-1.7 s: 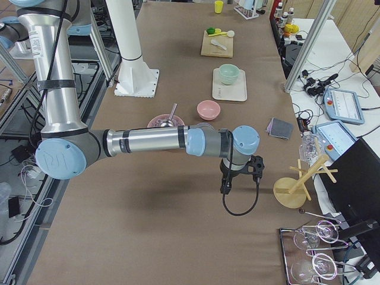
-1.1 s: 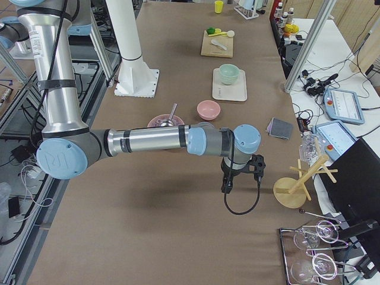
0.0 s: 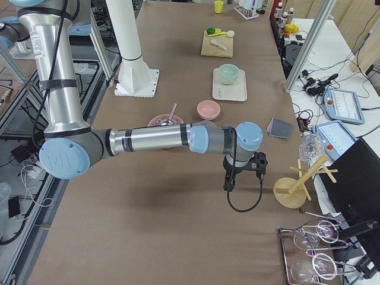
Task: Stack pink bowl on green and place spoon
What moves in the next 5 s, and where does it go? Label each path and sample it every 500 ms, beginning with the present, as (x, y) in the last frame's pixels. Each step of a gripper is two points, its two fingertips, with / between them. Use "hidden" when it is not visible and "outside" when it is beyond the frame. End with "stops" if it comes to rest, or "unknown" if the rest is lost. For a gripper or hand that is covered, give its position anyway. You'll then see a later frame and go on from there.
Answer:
robot's right gripper: (228, 167)/(226, 187) (229, 166)/(227, 186) (229, 164)/(228, 184) (230, 164)/(230, 184) (238, 146)/(239, 165) (234, 121)/(234, 137) (222, 112)/(223, 126) (216, 110)/(216, 123) (211, 111)/(211, 124) (210, 114)/(210, 121) (211, 115)/(211, 116)

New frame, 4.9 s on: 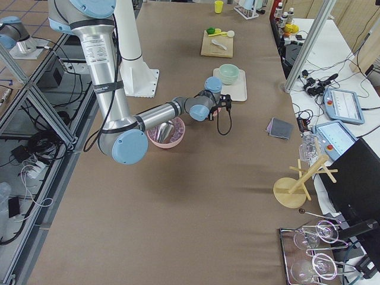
small pink bowl: (208, 110) (216, 101) (223, 93) (227, 86) (230, 83) (231, 81) (232, 78) (233, 76) (233, 73) (233, 66) (233, 62)
white spoon: (218, 45) (218, 45) (218, 45) (218, 45) (218, 45) (218, 45) (218, 45) (218, 45) (220, 42) (223, 35) (226, 30)
robot's left gripper: outside (225, 1)/(223, 5) (227, 22)/(223, 26) (226, 36)/(221, 40) (224, 41)/(218, 45) (222, 45)/(216, 48) (221, 47)/(217, 49) (220, 49)/(219, 49) (222, 46)/(222, 46) (226, 38)/(226, 38) (227, 36)/(227, 37)
robot's right gripper: (210, 117)/(210, 117) (216, 109)/(216, 110) (223, 102)/(223, 102) (226, 94)/(226, 95) (228, 90)/(228, 91) (230, 88)/(230, 89) (231, 87)/(231, 88) (231, 87)/(231, 87) (232, 81)/(232, 82) (234, 72)/(234, 73) (231, 68)/(231, 69)

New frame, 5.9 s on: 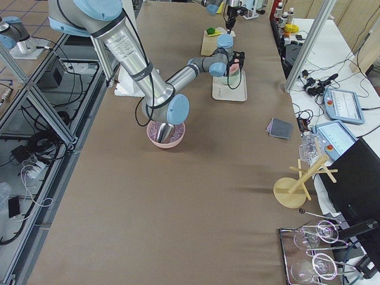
white spoon: (226, 31) (226, 31) (226, 31) (227, 33) (229, 43) (231, 53) (230, 60) hidden hidden hidden (238, 69)
robot's left gripper: (227, 36)/(227, 37) (227, 36)/(227, 37) (227, 36)/(227, 37) (229, 37)/(228, 37) (235, 42)/(235, 42) (238, 58)/(238, 58) (238, 62)/(237, 63) (236, 57)/(234, 59) (235, 35)/(234, 38) (232, 9)/(230, 14) (221, 3)/(219, 9)
robot's right gripper: (227, 74)/(227, 74) (228, 73)/(228, 74) (229, 72)/(229, 74) (230, 68)/(229, 76) (235, 65)/(233, 79) (236, 76)/(234, 91) (235, 80)/(234, 95) (238, 82)/(236, 96) (243, 108)/(242, 123) (236, 152)/(240, 169) (224, 189)/(228, 210)

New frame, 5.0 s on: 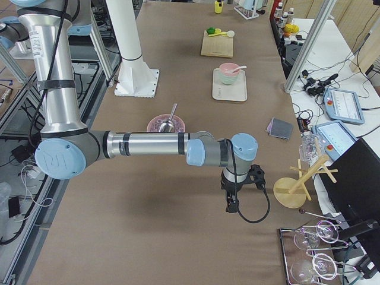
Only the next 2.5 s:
robot's left gripper: (221, 3)/(219, 9) (213, 1)/(212, 6) outside/(212, 2) stops
robot's right gripper: (224, 189)/(228, 210) (217, 190)/(217, 212) stops

